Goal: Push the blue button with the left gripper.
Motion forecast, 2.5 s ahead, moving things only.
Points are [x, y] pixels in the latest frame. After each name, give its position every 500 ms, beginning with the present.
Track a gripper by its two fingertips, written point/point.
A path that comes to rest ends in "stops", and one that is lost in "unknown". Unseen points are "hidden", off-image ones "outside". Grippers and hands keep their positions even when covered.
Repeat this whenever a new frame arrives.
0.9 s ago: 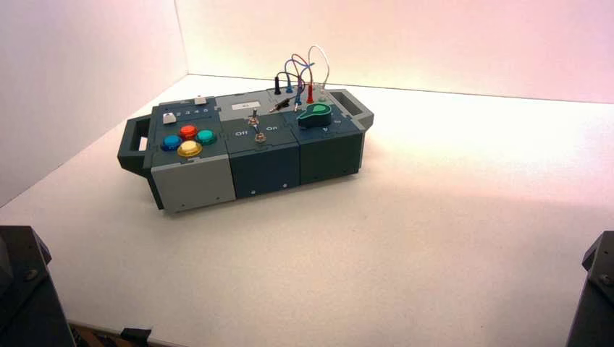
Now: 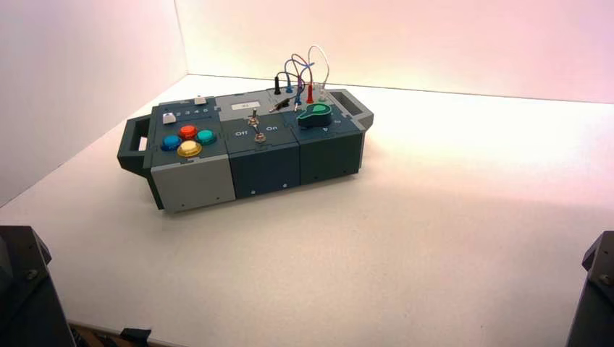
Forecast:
left gripper: outside outside [128, 27]/[132, 25] [147, 87]/[151, 84] [157, 115]/[160, 113] [165, 132]/[169, 129]

